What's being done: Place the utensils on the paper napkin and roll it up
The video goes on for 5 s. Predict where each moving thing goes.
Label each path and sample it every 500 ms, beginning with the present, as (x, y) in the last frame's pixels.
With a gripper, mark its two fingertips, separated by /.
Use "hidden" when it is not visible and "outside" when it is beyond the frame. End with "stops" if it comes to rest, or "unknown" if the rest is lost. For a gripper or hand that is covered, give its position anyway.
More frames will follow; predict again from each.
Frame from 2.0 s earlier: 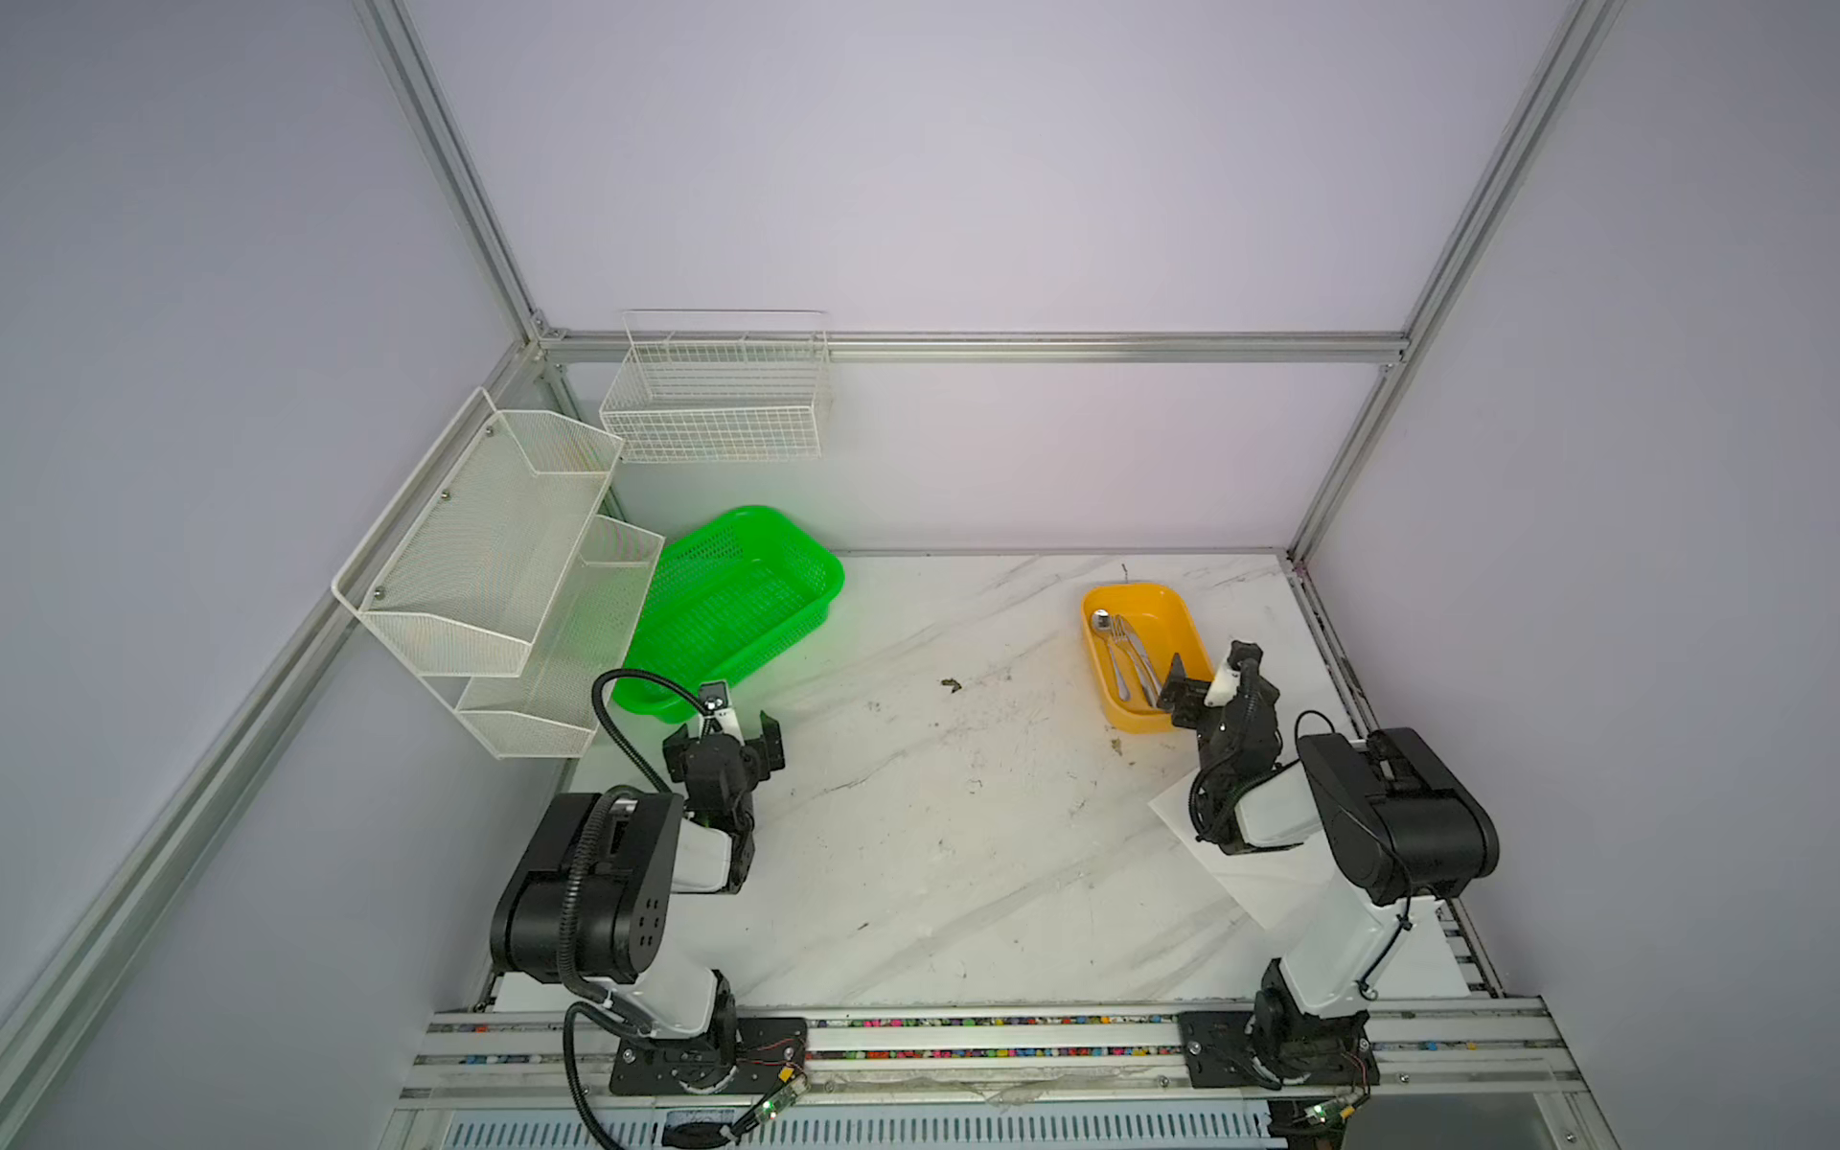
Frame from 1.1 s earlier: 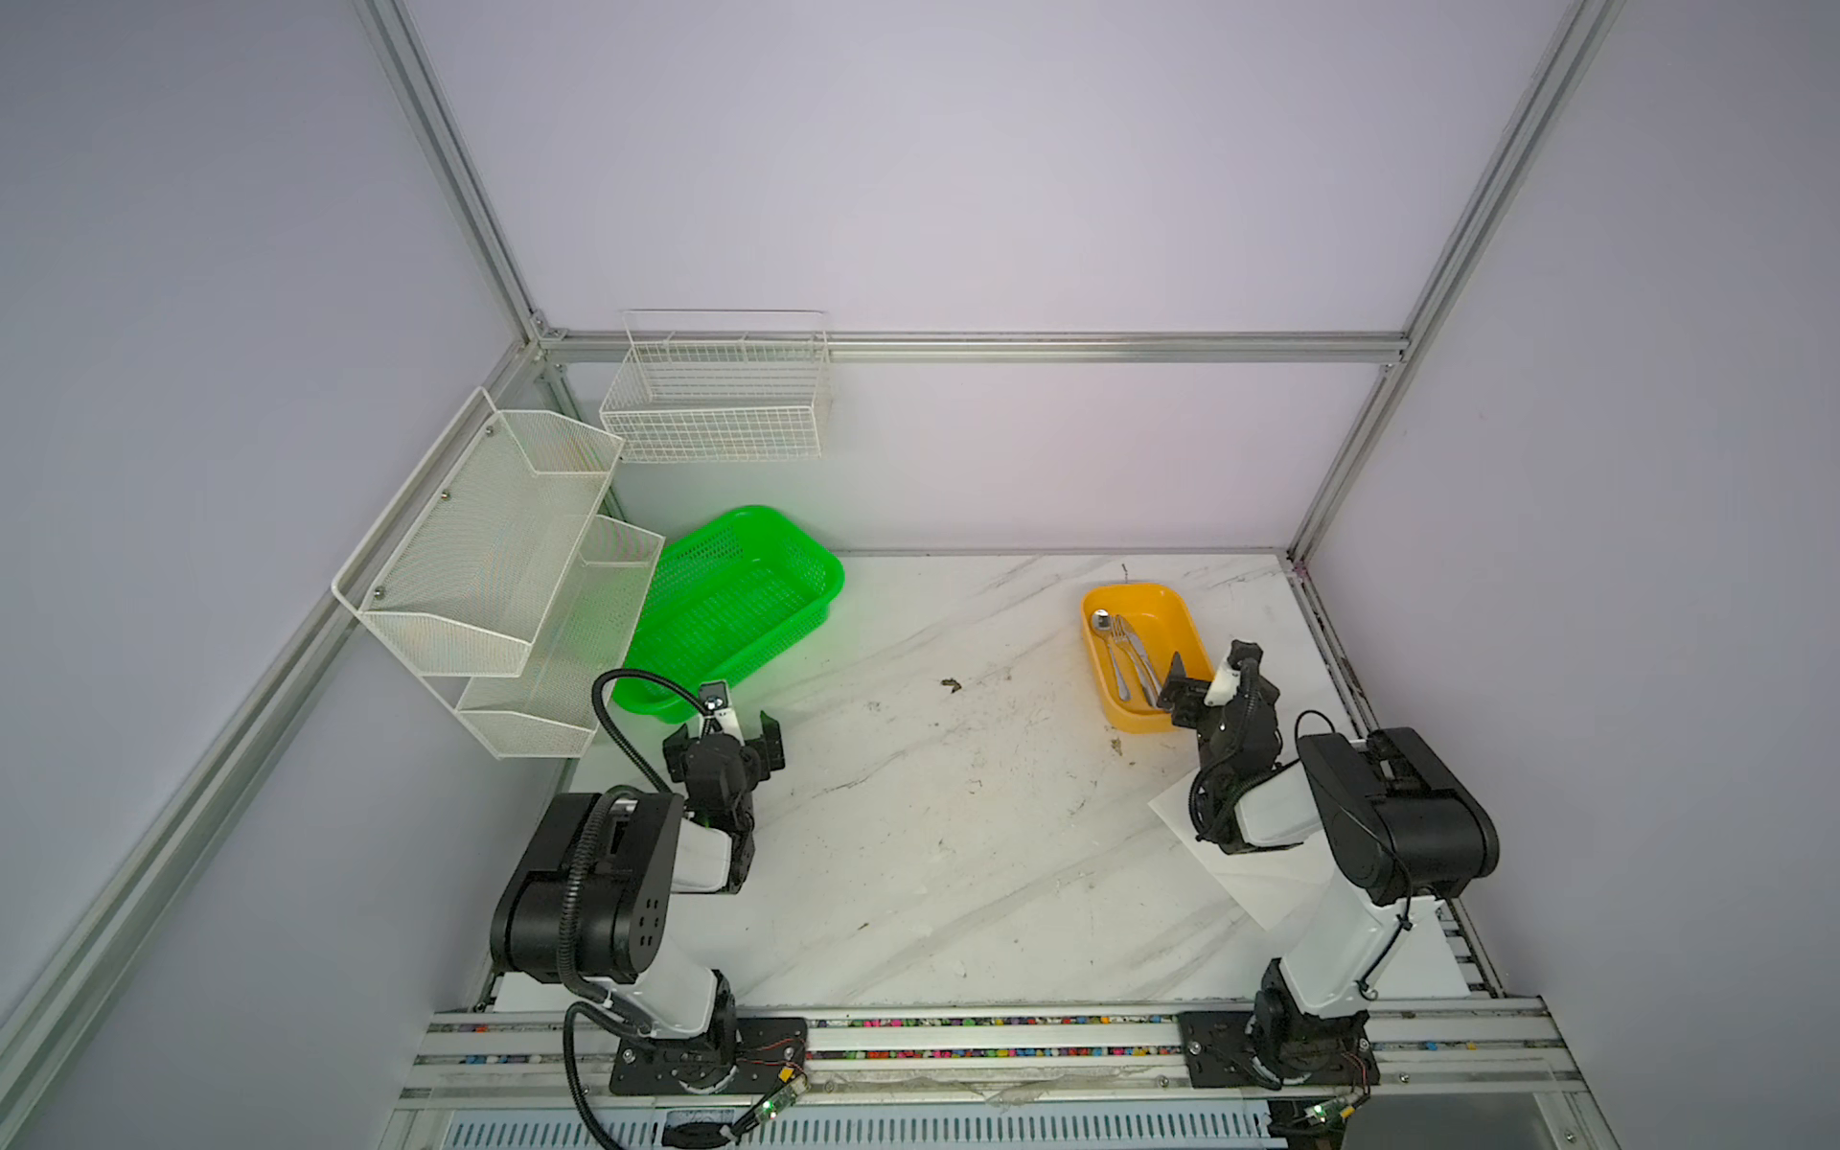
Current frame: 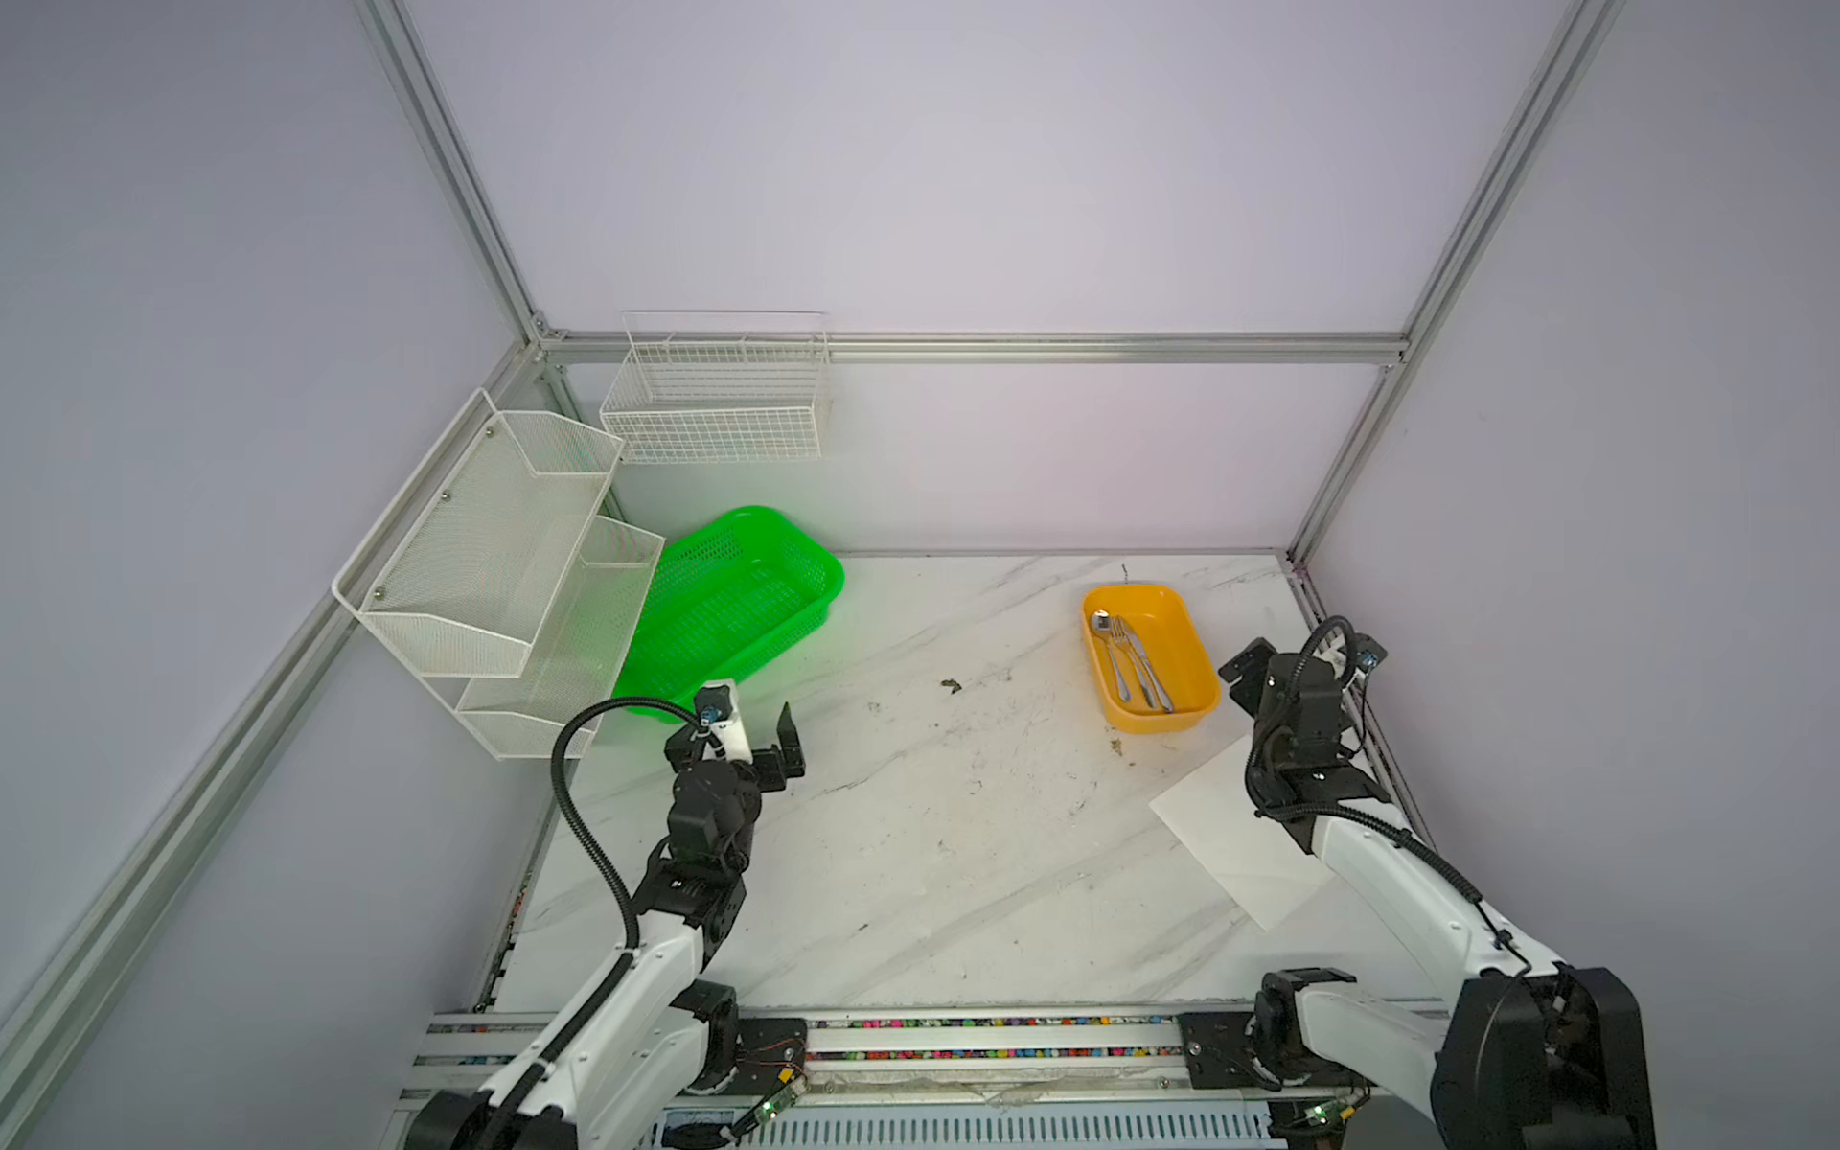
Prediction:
white paper napkin: (1256, 831) (1256, 831) (1251, 831) (1127, 831) (1053, 840) (1029, 838) (997, 838) (960, 839) (959, 839) (966, 833) (977, 816)
robot's left gripper: (707, 713)/(786, 706) (779, 757)/(843, 750) (799, 770)/(859, 764) (808, 765)/(867, 761) (856, 776)/(904, 778) (914, 808)/(952, 814) (893, 788)/(941, 794) (908, 798)/(937, 798) (914, 828)/(930, 825) (919, 835)/(935, 830) (917, 814)/(949, 804)
robot's right gripper: (1259, 641)/(1314, 691) (1199, 737)/(1243, 785) (1176, 773)/(1215, 814) (1055, 798)/(1095, 828) (974, 782)/(1015, 798) (1012, 819)/(1049, 822) (972, 788)/(1005, 807) (958, 791)/(986, 809) (978, 809)/(1001, 817) (1012, 796)/(1034, 805) (1024, 770)/(1049, 779)

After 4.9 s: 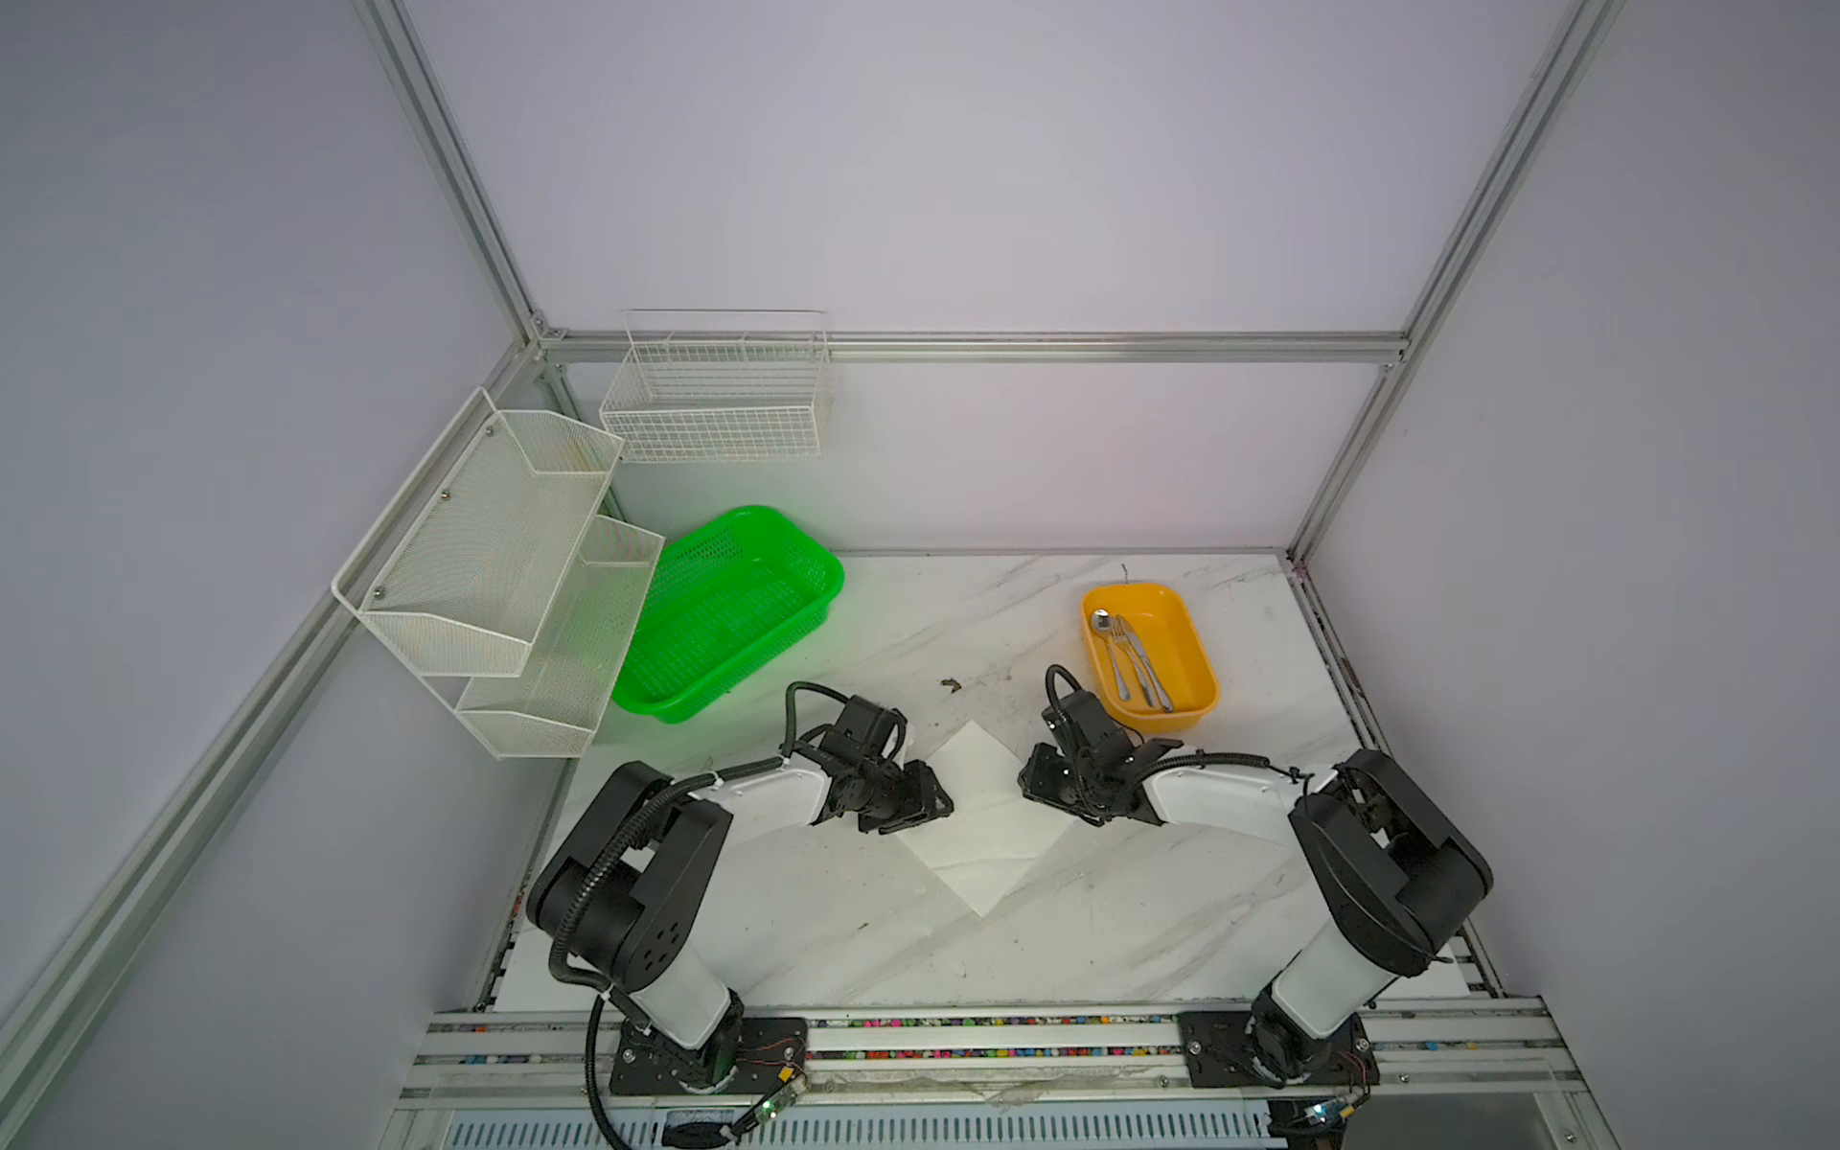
robot's left gripper: (926, 817)/(950, 808) (869, 775)/(926, 761) (806, 746)/(882, 741) (809, 745)/(885, 739) (841, 706)/(911, 706) (897, 740)/(958, 737) (931, 737)/(987, 729) (981, 714)/(1035, 706) (1044, 713)/(1098, 705) stops
robot's right gripper: (1021, 776)/(1044, 784) (1079, 656)/(1117, 671) (1084, 664)/(1127, 675) (1073, 720)/(1109, 727) (1112, 648)/(1136, 653) (1116, 682)/(1138, 684) stops

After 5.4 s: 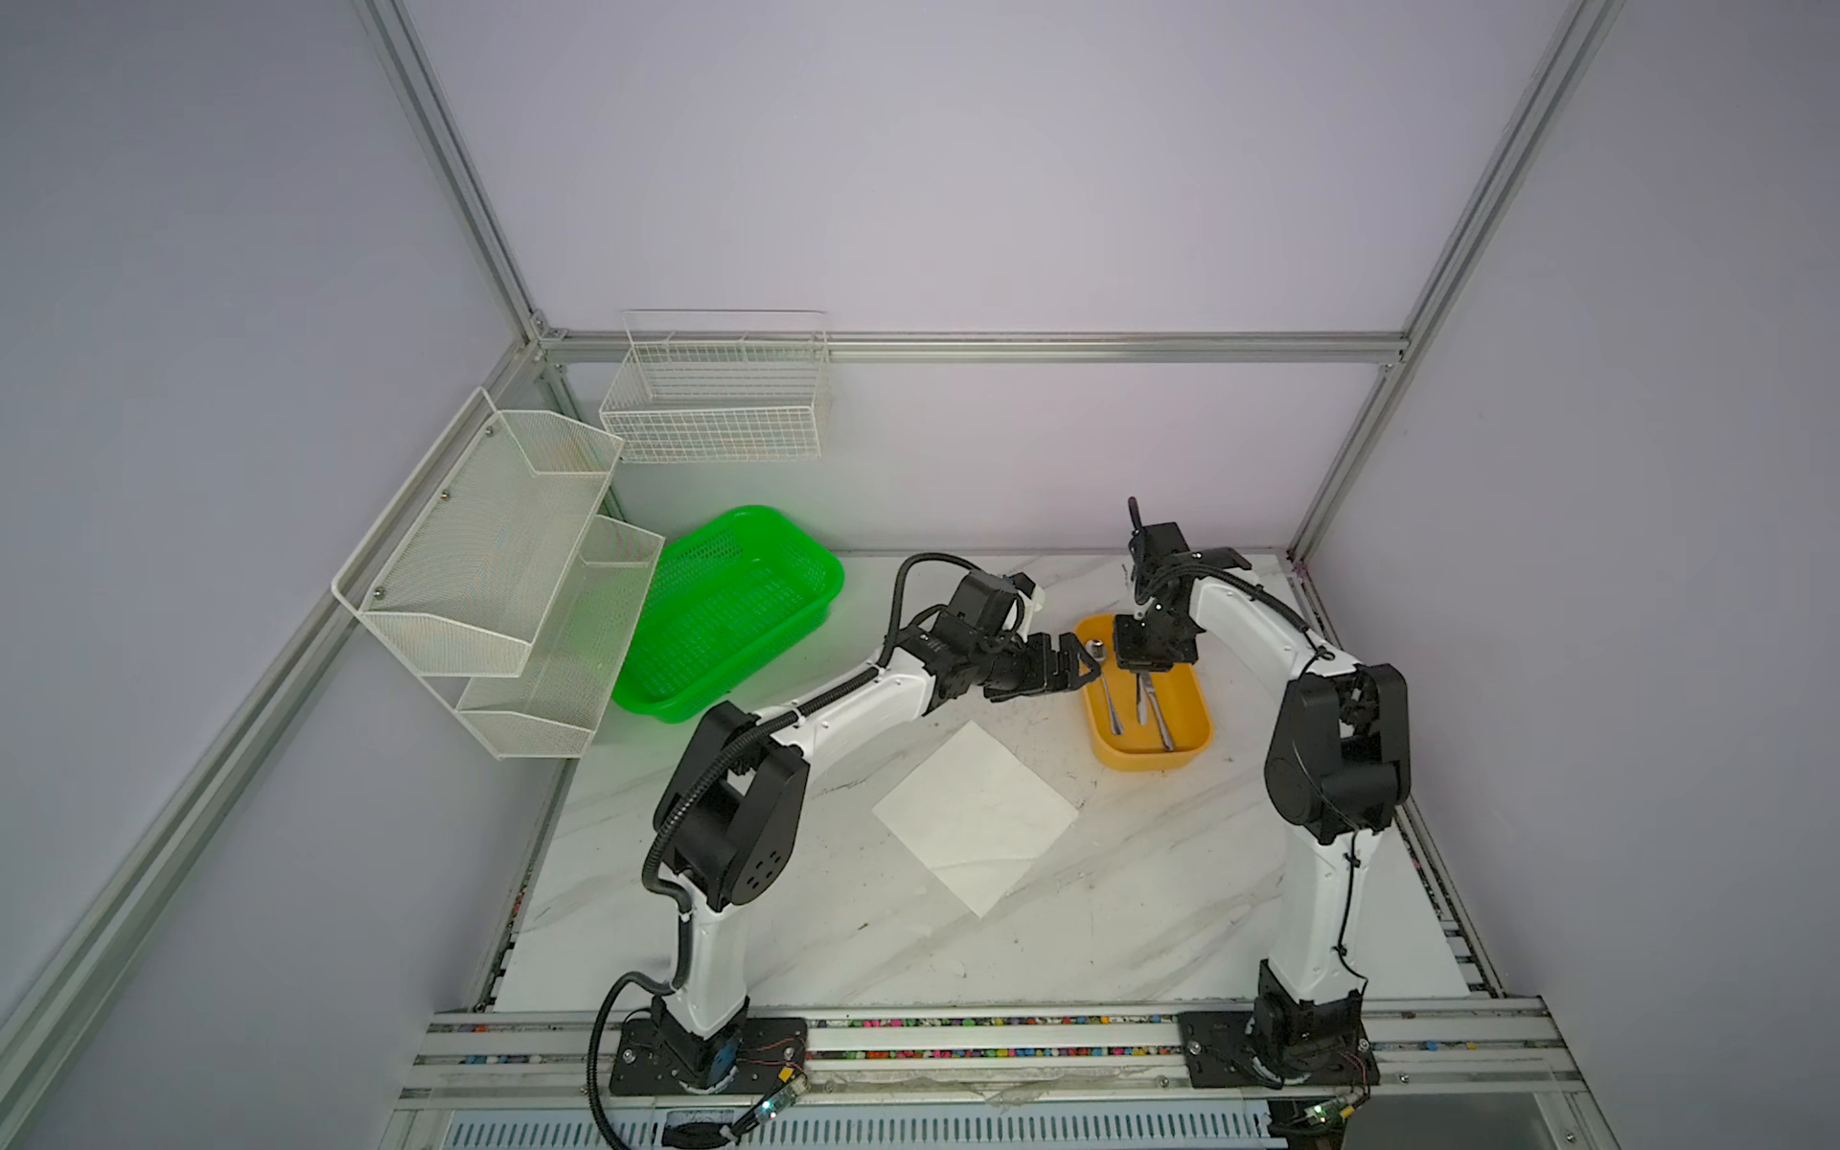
metal fork: (1139, 676) (1076, 704) (995, 770) (965, 792) stops
robot's left gripper: (1045, 681)/(1099, 670) (992, 703)/(1048, 695) (881, 744)/(933, 728) (854, 747)/(907, 729) (842, 746)/(896, 726) (840, 747)/(894, 726) (840, 749)/(894, 728) (840, 749)/(894, 728) (849, 753)/(899, 732) (907, 753)/(960, 736) (1004, 712)/(1057, 697)
robot's right gripper: (1133, 666)/(1136, 666) (1092, 669)/(1096, 669) (985, 758)/(988, 758) (947, 792)/(950, 792) (949, 801)/(954, 801) (946, 792)/(952, 792) (945, 792)/(954, 792) (946, 792)/(953, 791) (961, 738)/(977, 736) (1116, 668)/(1136, 673) (1120, 664)/(1135, 669)

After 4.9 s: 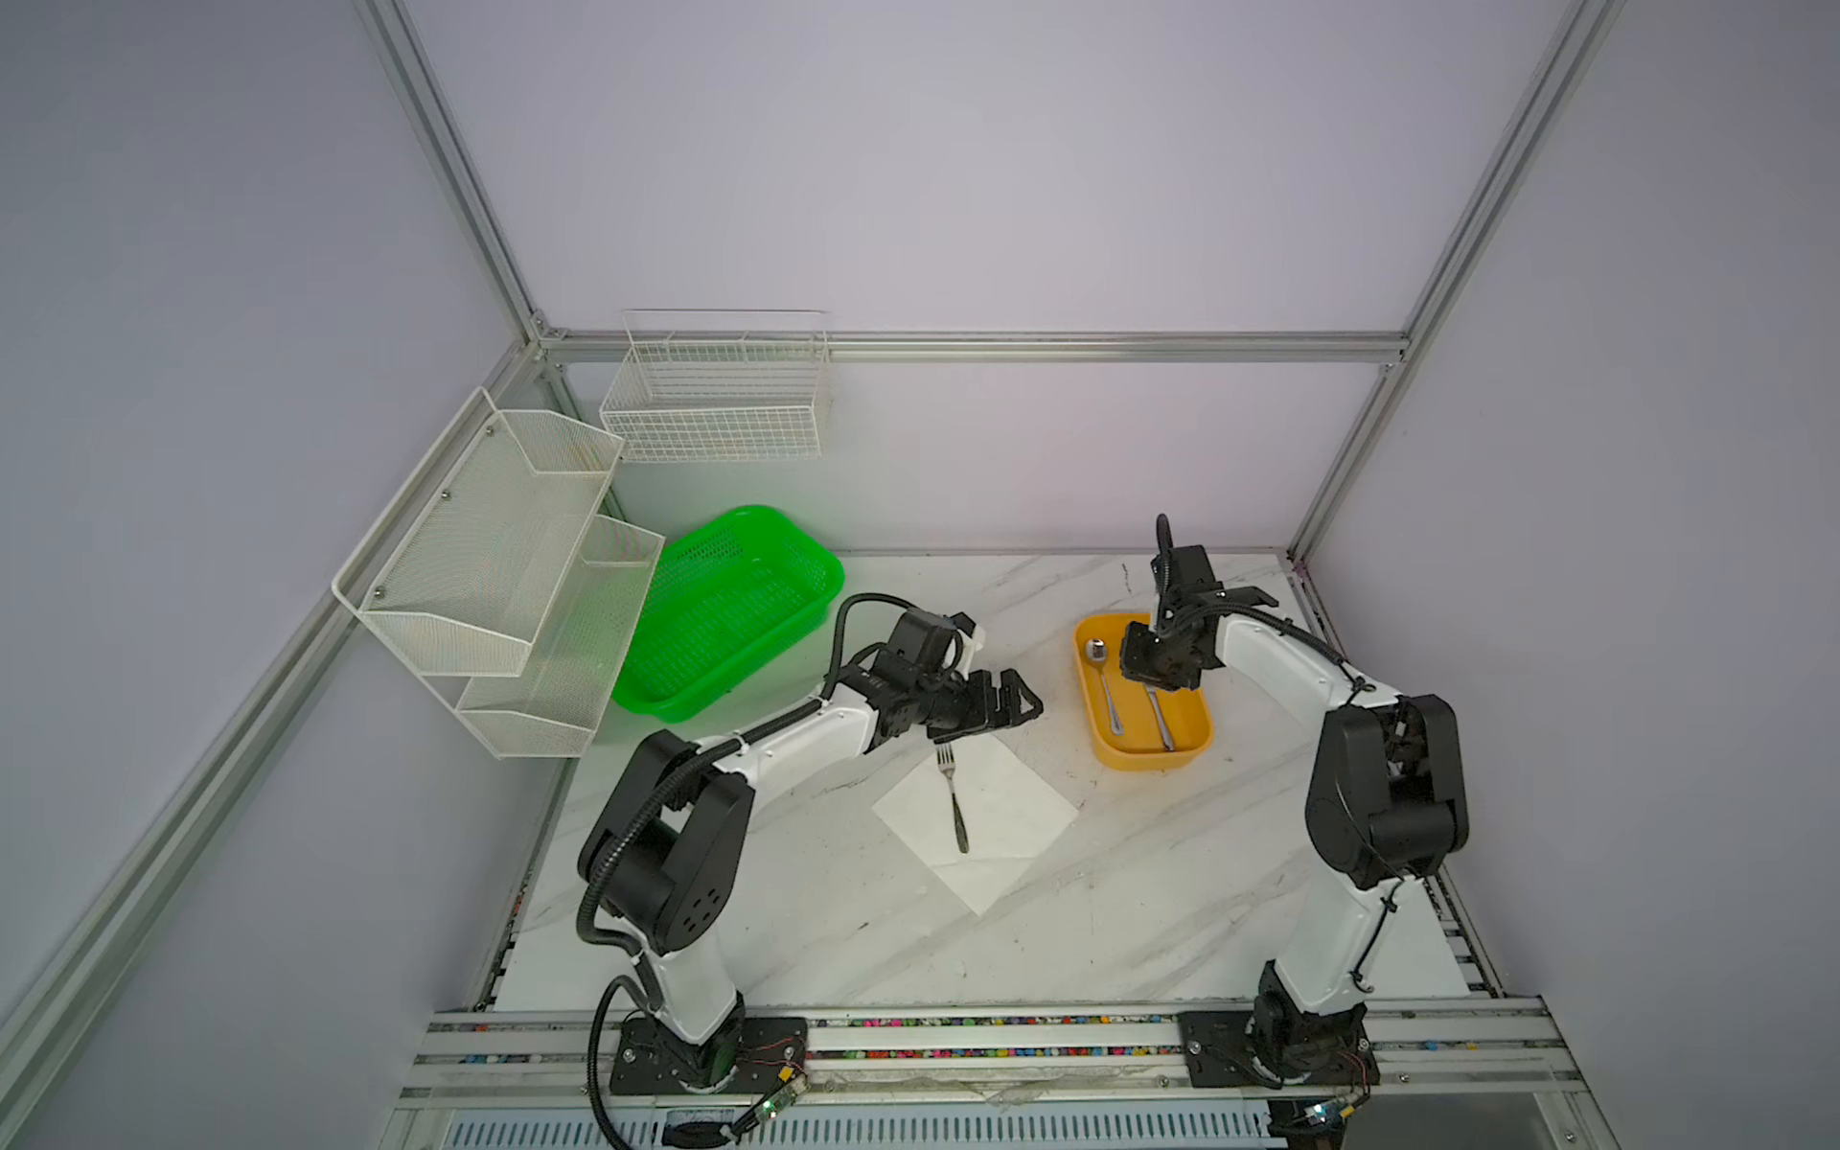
metal spoon: (1107, 687) (1106, 687) (1104, 687) (1103, 687) (1102, 687) (1103, 687) (1099, 686) (1093, 684) (1021, 765) (985, 791) (975, 794)
robot's left gripper: (987, 722)/(1041, 708) (1024, 705)/(1076, 684) (1032, 697)/(1084, 676) (1033, 695)/(1085, 674) (1036, 696)/(1087, 674) (1028, 682)/(1080, 661) (1010, 691)/(1064, 670) (982, 698)/(1036, 677) (921, 730)/(974, 705) (897, 750)/(948, 724) (891, 746)/(942, 721)
robot's right gripper: (1122, 670)/(1138, 675) (1104, 664)/(1120, 668) (1092, 676)/(1107, 677) (1087, 681)/(1101, 681) (1089, 683)/(1099, 683) (1099, 679)/(1101, 679) (1116, 665)/(1118, 665) (1084, 669)/(1086, 669) (1015, 749)/(1017, 749) (974, 777)/(977, 777) (968, 784)/(972, 785)

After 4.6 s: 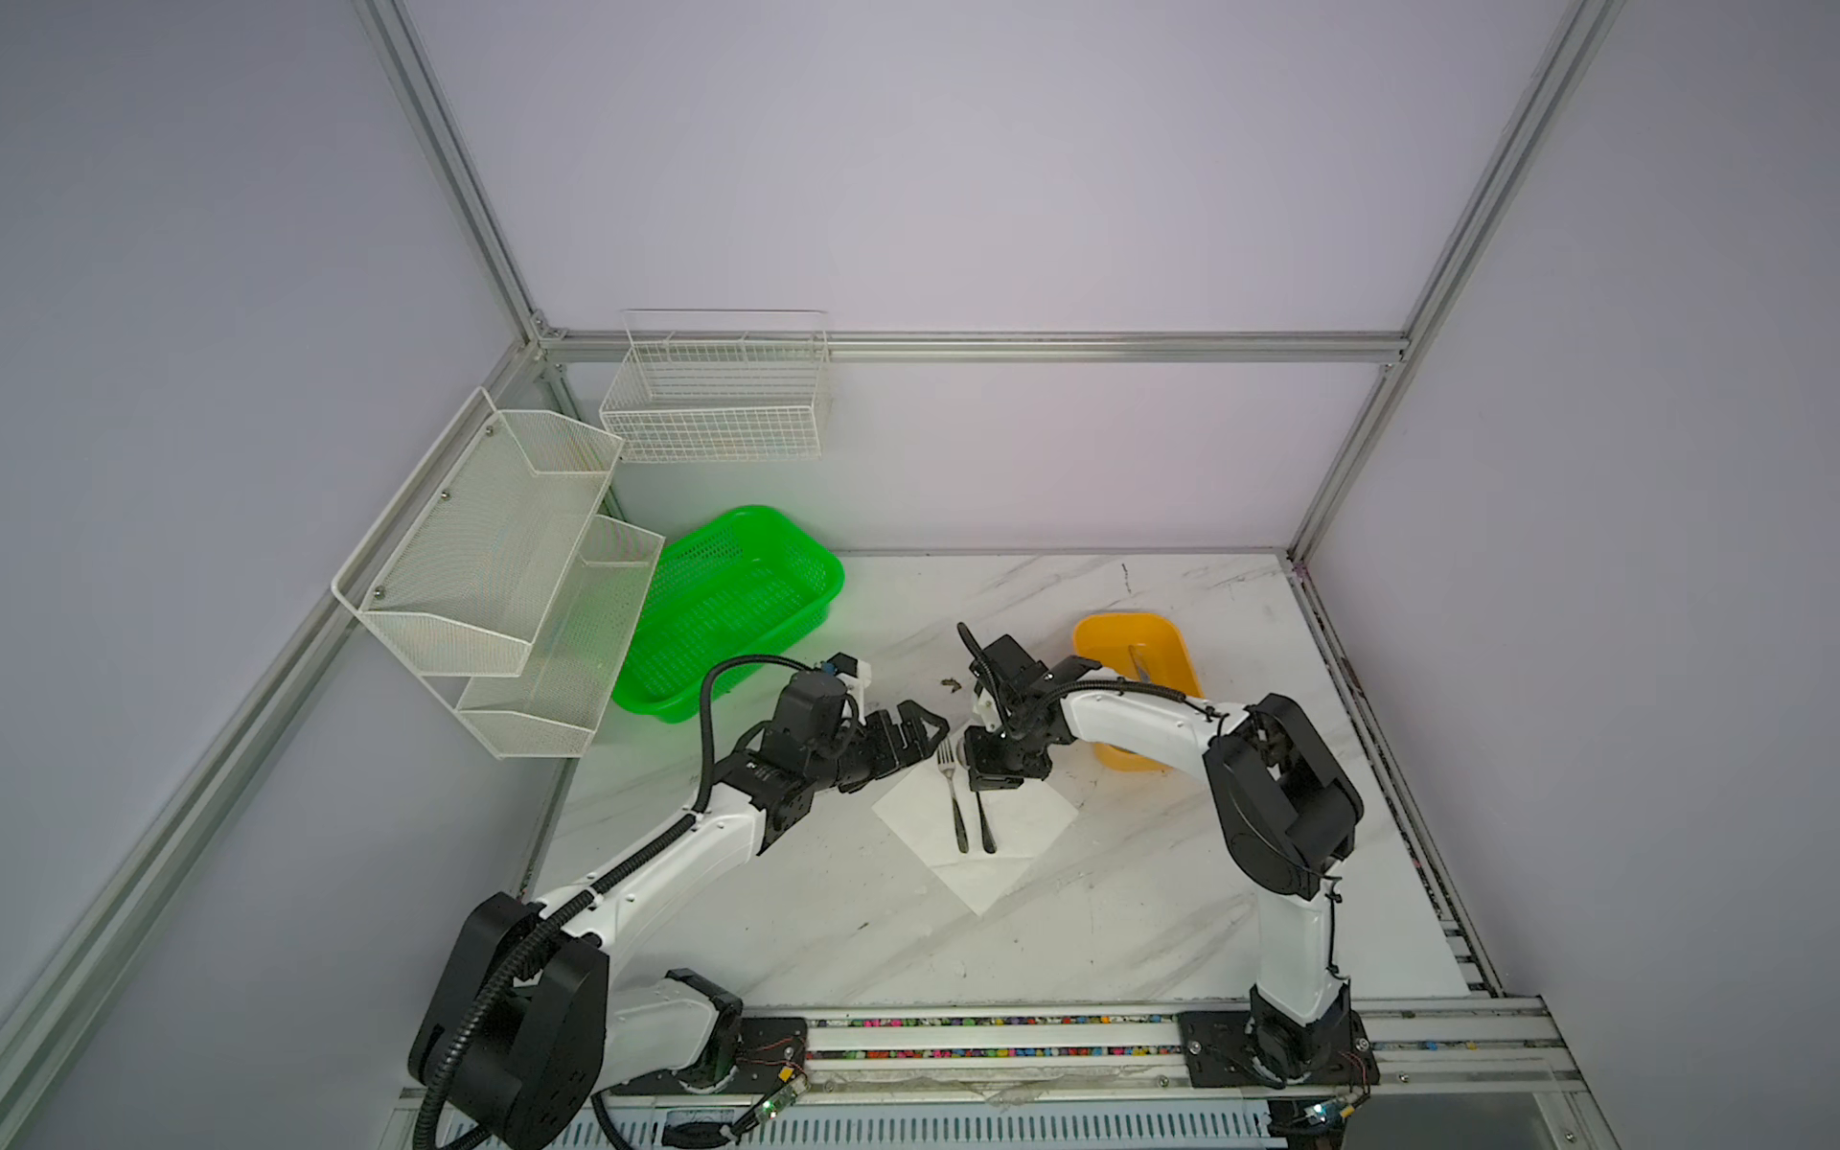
robot's left gripper: (895, 752)/(946, 726) (890, 747)/(941, 722) (886, 751)/(938, 725) (886, 753)/(939, 727) (887, 754)/(940, 729) (887, 755)/(940, 729) (908, 767)/(957, 741) (1012, 740)/(1061, 721) (1062, 708)/(1109, 689) stops
robot's right gripper: (972, 785)/(974, 785) (968, 785)/(972, 786) (965, 781)/(969, 782) (964, 784)/(970, 785) (963, 784)/(969, 785) (965, 776)/(979, 778) (1093, 644)/(1113, 651) (1152, 675)/(1169, 681) (1148, 673)/(1166, 677) (1145, 682)/(1162, 686) (1139, 682)/(1152, 684)

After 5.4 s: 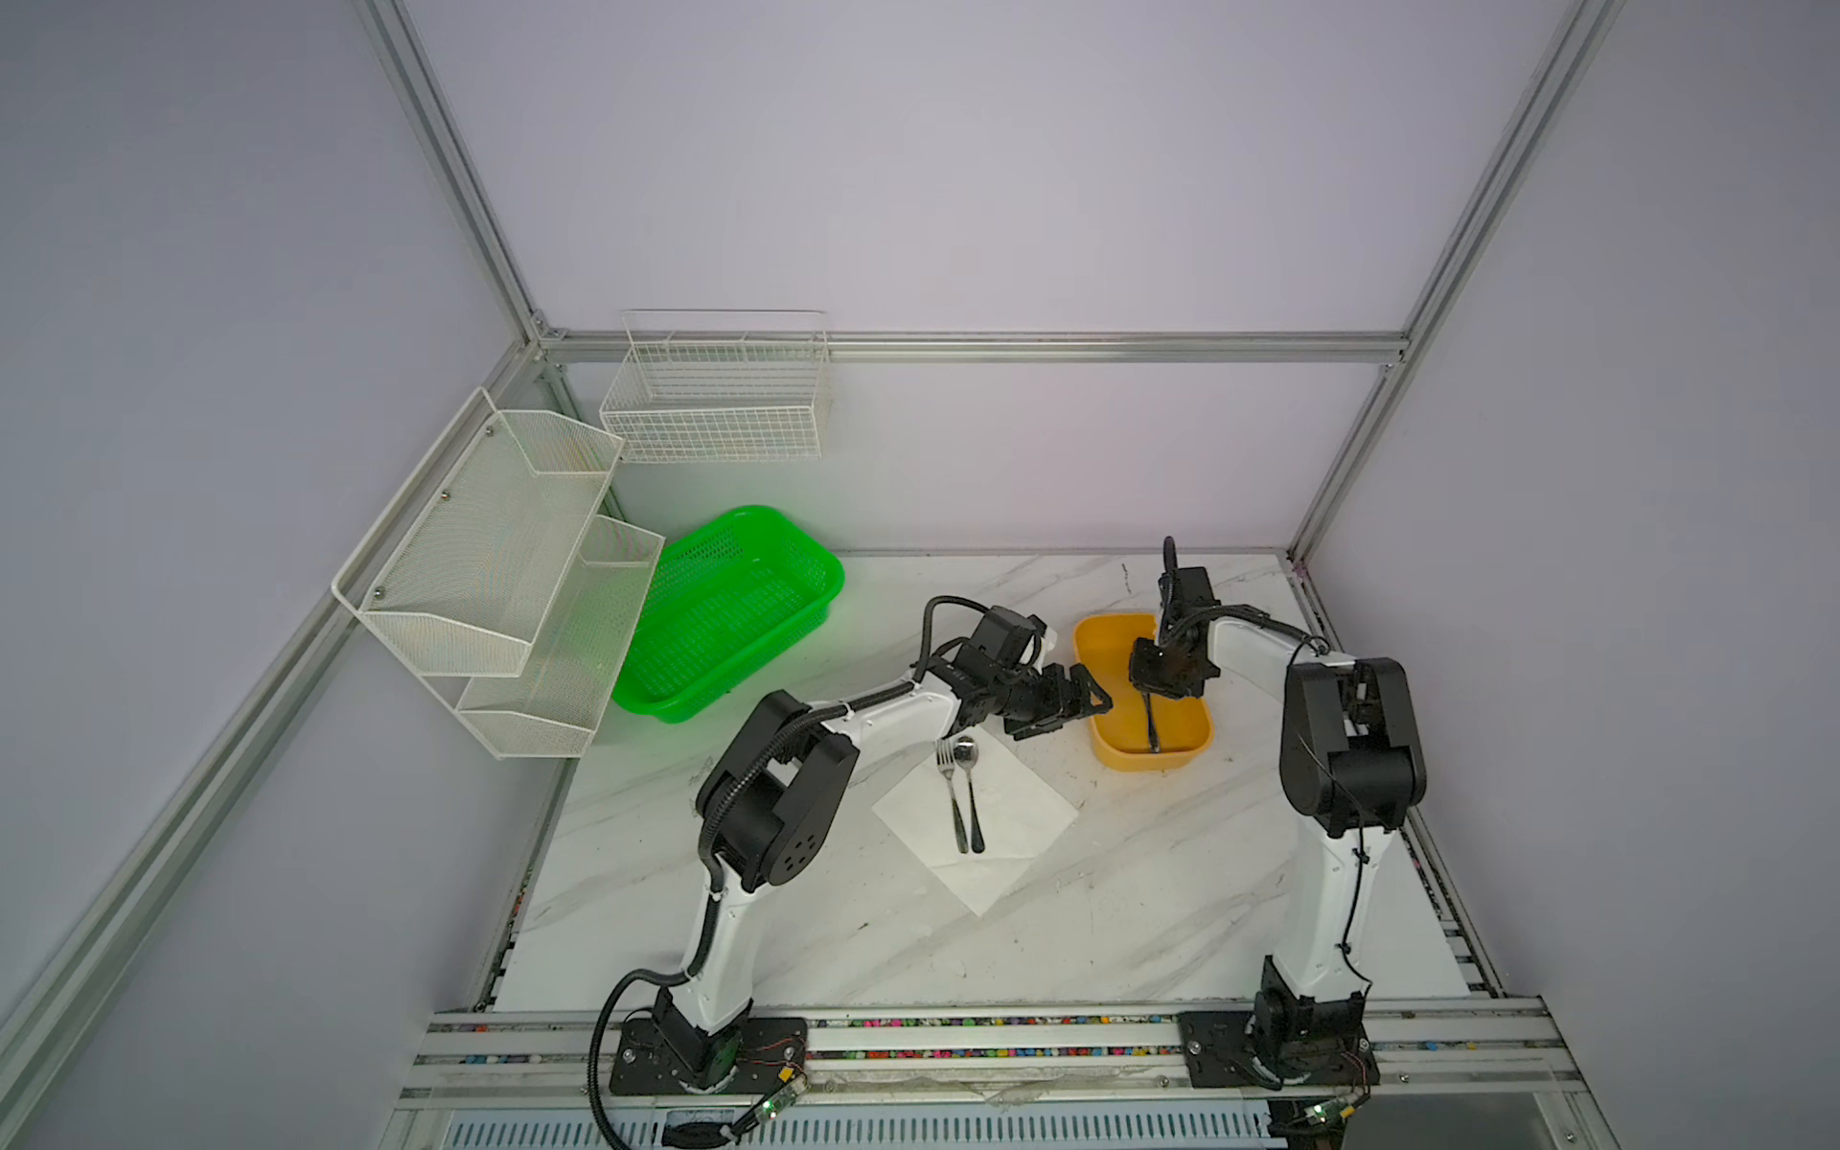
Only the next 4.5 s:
metal knife: (1147, 699) (1137, 699) (1127, 699) (1116, 699) stops
robot's right gripper: (1135, 683)/(1148, 686) (1129, 688)/(1138, 691) (1124, 686)/(1128, 688) (1114, 686)/(1118, 687) (1097, 690)/(1104, 693) (1084, 687)/(1096, 689) (1099, 680)/(1104, 681) stops

